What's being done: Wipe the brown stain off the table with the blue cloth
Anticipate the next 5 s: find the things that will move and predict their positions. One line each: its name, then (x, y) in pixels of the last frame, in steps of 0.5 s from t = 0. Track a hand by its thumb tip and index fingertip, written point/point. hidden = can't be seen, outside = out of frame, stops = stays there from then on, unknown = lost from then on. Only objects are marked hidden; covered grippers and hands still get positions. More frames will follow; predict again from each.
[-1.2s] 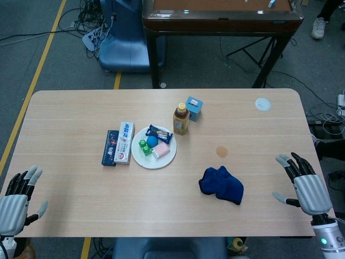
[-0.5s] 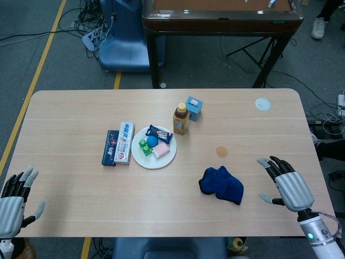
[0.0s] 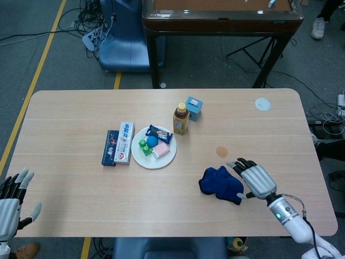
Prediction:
blue cloth: (222, 185) (221, 185) (223, 181) (227, 164) (228, 155) (221, 161) (219, 163) (223, 160) (223, 159) (216, 169) (227, 166)
right robot hand: (237, 194)/(226, 163) (224, 191)/(212, 165) (221, 184)/(212, 165) (226, 163)/(222, 148) (226, 154)/(223, 140) (217, 161)/(214, 148) (215, 164)/(212, 150) (219, 160)/(217, 146) (218, 160)/(217, 147) (212, 170)/(208, 156) (223, 165)/(220, 152)

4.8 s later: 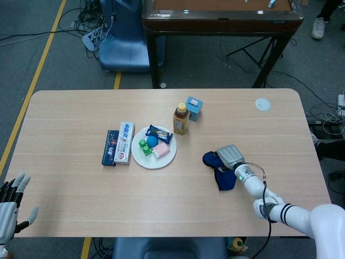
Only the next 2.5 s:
blue cloth: (222, 168) (234, 162) (215, 181) (204, 188) (200, 190) (200, 190)
left robot hand: (37, 207)/(30, 176) (38, 207)/(31, 176) (37, 207)/(29, 176) (37, 206)/(30, 176) (38, 205)/(32, 174) (42, 202)/(36, 172)
right robot hand: (218, 168)/(215, 154) (231, 162)/(228, 149) (211, 182)/(205, 168) (202, 189)/(194, 173) (211, 189)/(197, 158) (237, 183)/(230, 148)

